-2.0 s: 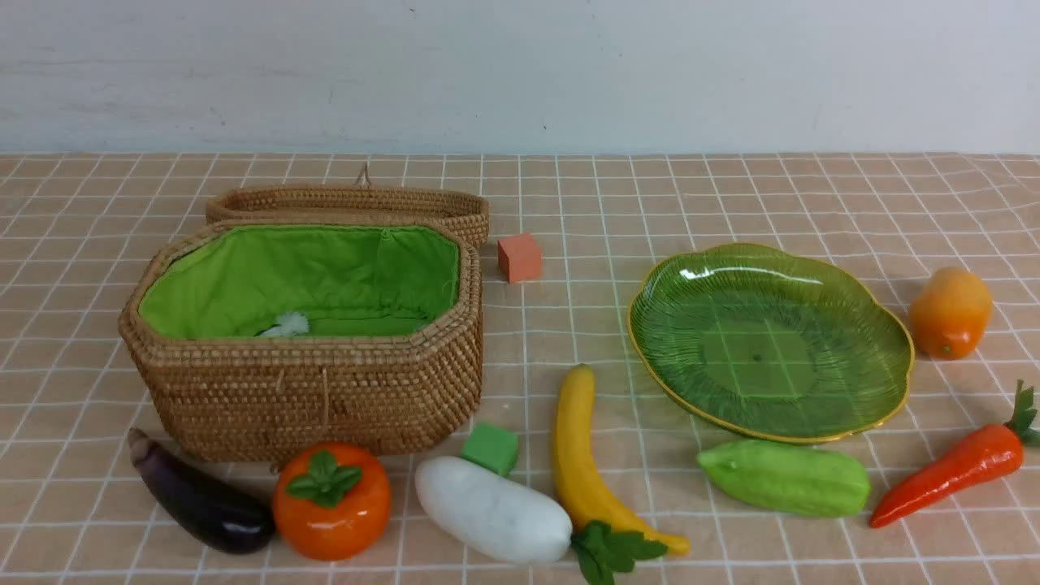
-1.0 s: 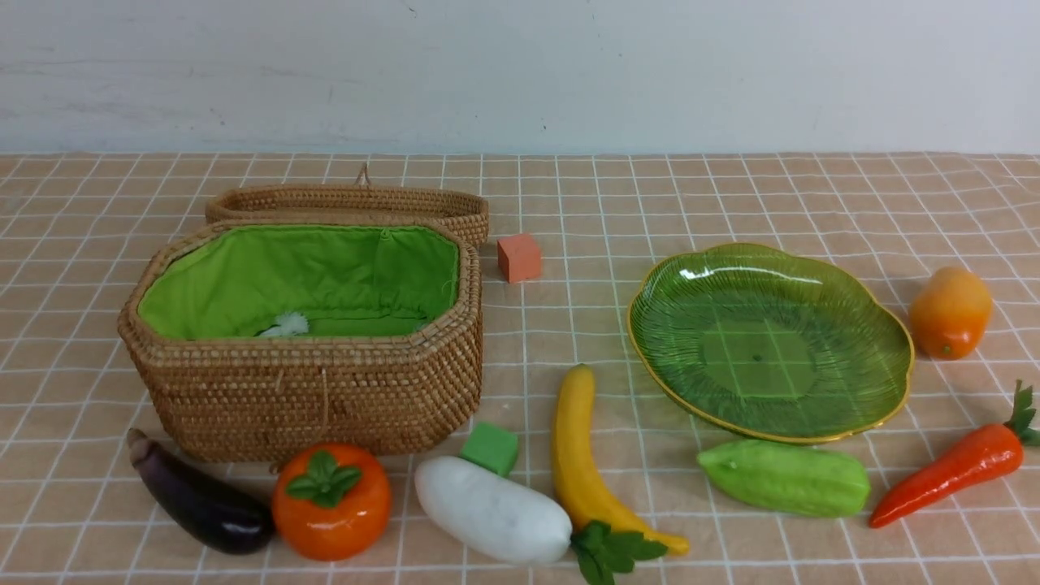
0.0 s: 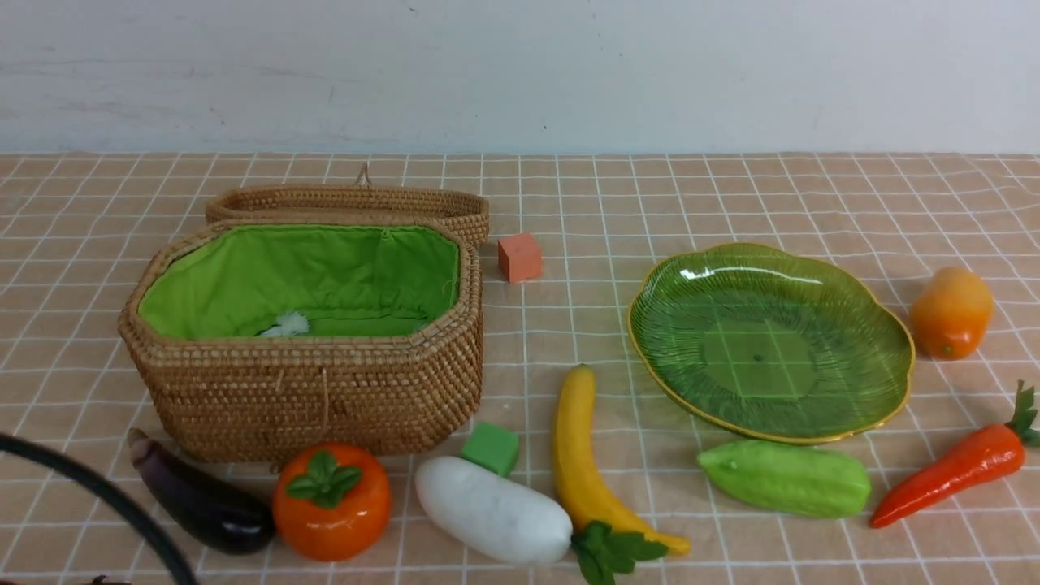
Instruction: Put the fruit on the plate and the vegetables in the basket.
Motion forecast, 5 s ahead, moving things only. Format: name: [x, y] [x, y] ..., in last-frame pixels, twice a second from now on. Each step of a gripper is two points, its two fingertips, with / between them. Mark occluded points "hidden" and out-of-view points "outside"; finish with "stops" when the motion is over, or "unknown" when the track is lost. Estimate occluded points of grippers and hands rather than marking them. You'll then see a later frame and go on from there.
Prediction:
purple eggplant: [202, 497] [202, 497] [202, 497] [194, 505] [184, 514] [189, 447] [214, 265] hidden hidden hidden hidden
robot's left gripper: outside [189, 524]/[189, 524] [170, 522]/[172, 532] [224, 517]/outside [252, 498]/[220, 567] [201, 547]/outside [184, 224]/[208, 290] [311, 209]/[333, 277] [312, 263]/[330, 277] [323, 509]/[352, 546] [338, 479]/[388, 546]

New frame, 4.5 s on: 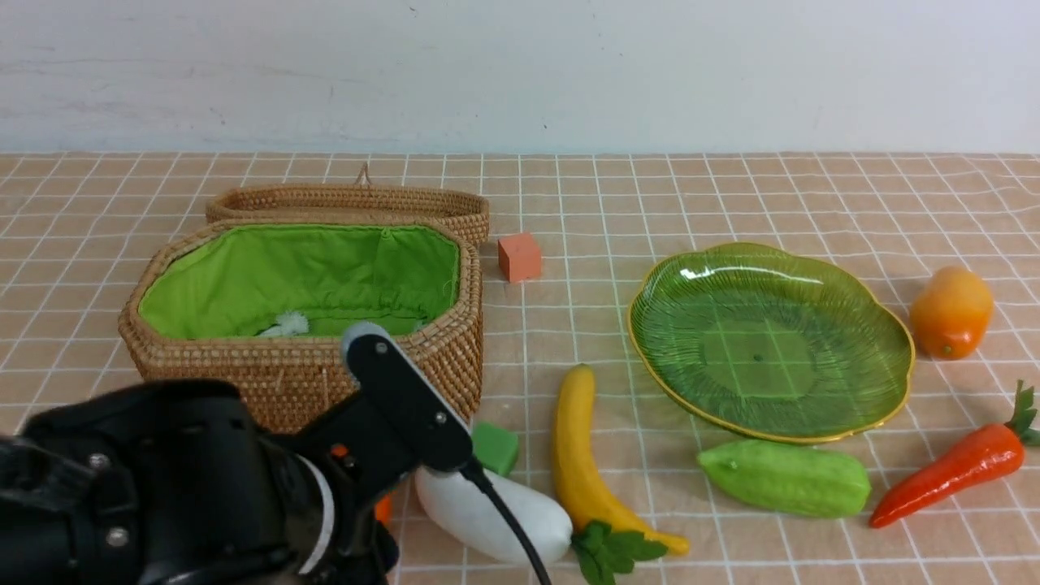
orange persimmon: [331, 502] hidden hidden hidden hidden [331, 523] [416, 469] [523, 401] [608, 346] hidden [762, 359]
robot's left gripper: [323, 509]/[352, 546] [338, 479]/[388, 546] [337, 473]/[384, 538] [339, 468]/[382, 525] [339, 481]/[374, 533] [336, 504]/[372, 554] [319, 495]/[365, 540] [346, 471]/[398, 516] [673, 316]/[721, 368] [792, 322]/[823, 367] [754, 322]/[805, 384]

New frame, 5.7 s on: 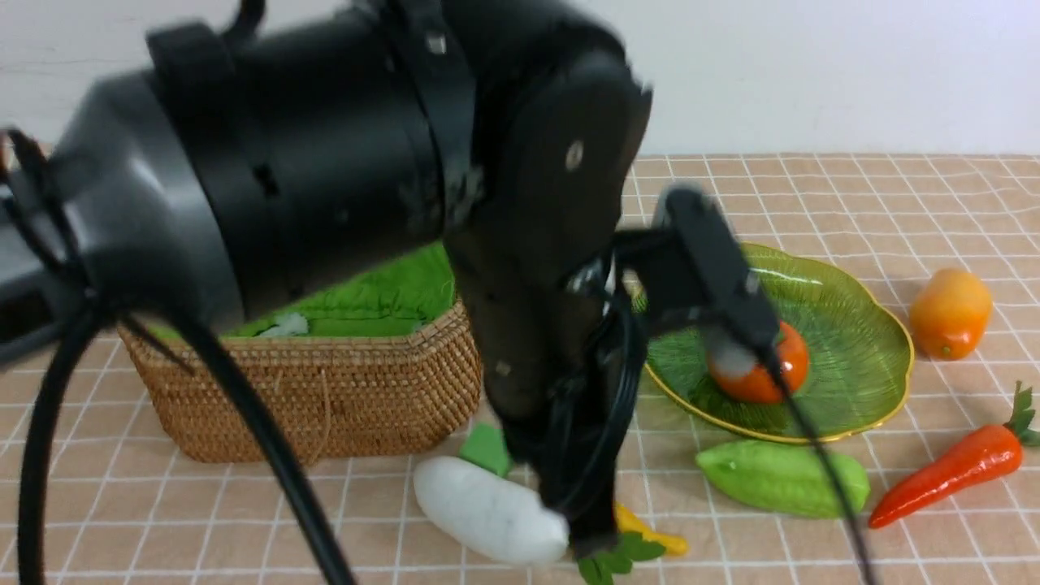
white radish with leaves: [512, 517] [499, 456] [487, 394] [474, 333] [306, 270] [312, 333] hidden hidden [312, 333] hidden hidden
yellow banana: [591, 478] [591, 478] [591, 478] [591, 478] [591, 478] [591, 478] [591, 478] [595, 485] [607, 466] [680, 340] [730, 283]
robot's left gripper: [573, 439]/[575, 443] [541, 468]/[517, 565] [522, 502]/[505, 572] [494, 322]/[502, 408] [331, 225]/[347, 293] [382, 312]/[431, 356] [569, 494]/[631, 521] [560, 435]/[620, 462] [572, 444]/[608, 459] [687, 266]/[718, 299] [727, 224]/[742, 259]

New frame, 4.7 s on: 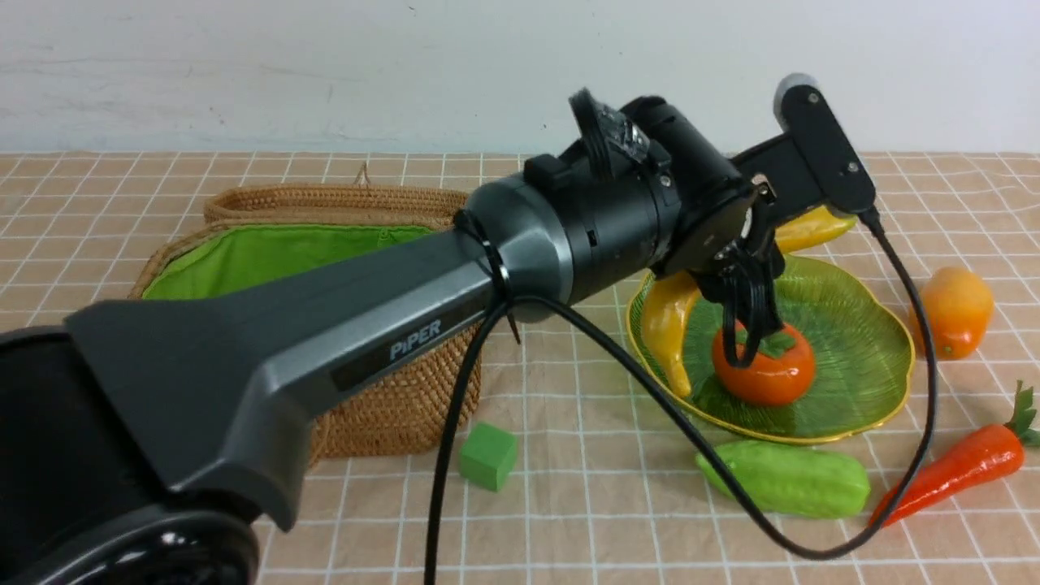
yellow banana: [723, 276] [734, 288] [745, 299] [754, 308] stops
green gourd: [786, 478] [786, 478] [786, 478] [786, 478] [786, 478] [786, 478] [779, 482] [761, 492] [743, 502] [618, 450] [466, 382]
robot's left gripper: [727, 230]/[747, 267] [743, 225]/[760, 263] [731, 238]/[754, 290] [729, 198]/[729, 198] [355, 401]/[355, 401] [116, 552]/[116, 552] [139, 564]/[139, 564] [134, 554]/[134, 554] [134, 555]/[134, 555] [63, 460]/[63, 460] [29, 420]/[29, 420]
robot's right gripper: outside outside outside outside [913, 440]/[944, 426] [811, 508]/[836, 465] [797, 520]/[806, 451] [765, 550]/[792, 489] [737, 548]/[769, 507] [555, 393]/[588, 345] [318, 291]/[357, 219]

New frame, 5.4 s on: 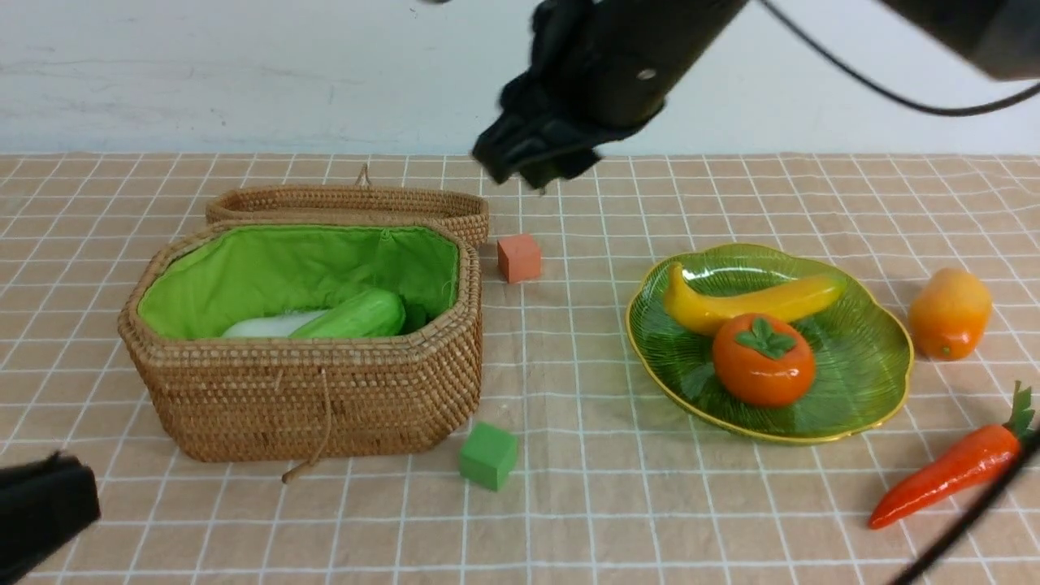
red-orange carrot: [960, 466] [960, 466] [972, 470] [924, 378] [579, 257] [353, 210] [362, 228] [356, 277] [328, 302] [309, 314] [309, 314]
robot's left gripper: [82, 478]/[82, 478] outside outside outside [49, 459]/[52, 461] [49, 464]/[52, 465] [64, 501]/[67, 504] [82, 488]/[85, 491] [83, 420]/[86, 423] [80, 403]/[83, 407] [76, 399]/[80, 403]
robot's right gripper: [516, 181]/[555, 151] [1000, 425]/[1029, 428] [958, 442]/outside [944, 449]/[1002, 472] [503, 79]/[558, 94] [302, 180]/[355, 187] [308, 202]/[327, 150] [299, 244]/[317, 187] [447, 161]/[479, 116] [1027, 260]/outside [944, 270]/[1015, 310]

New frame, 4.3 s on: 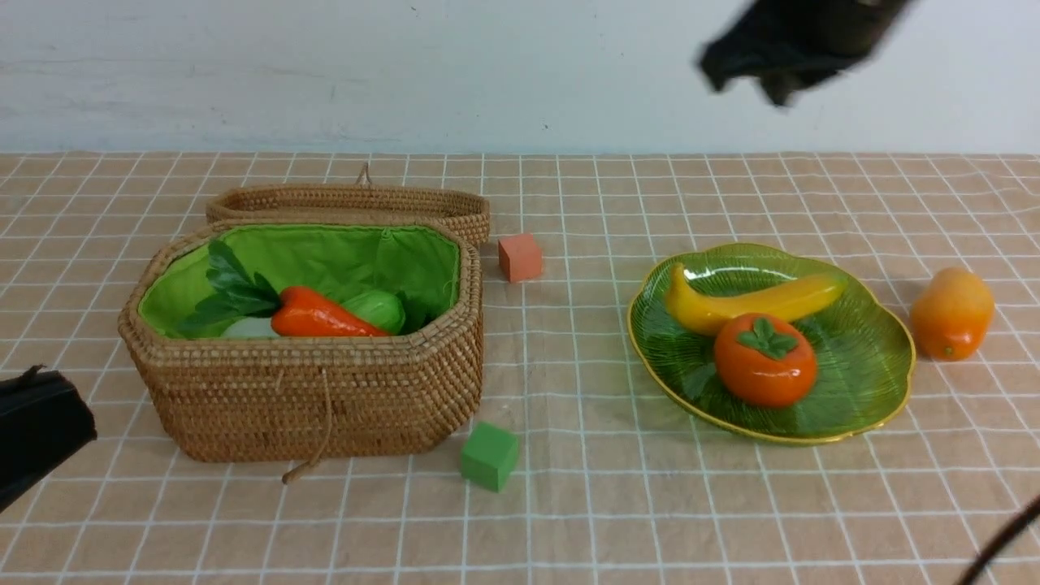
yellow-orange mango: [951, 314] [952, 315] [958, 318] [960, 322] [895, 303] [844, 346] [833, 346] stops
robot's left gripper: [80, 404]/[83, 407] [77, 399]/[80, 403] [76, 399]/[80, 403] [75, 397]/[80, 402] [71, 391]/[77, 397] [62, 395]/[69, 401] [74, 539]/[74, 539] [86, 546]/[86, 546] [95, 557]/[95, 557] [93, 563]/[93, 563] [92, 564]/[93, 565]
robot's right gripper: [784, 94]/[784, 94] [996, 294]/outside [929, 286]/[988, 315] [946, 277]/[1000, 298] [833, 289]/[891, 300] [837, 265]/[909, 276] outside outside outside outside outside

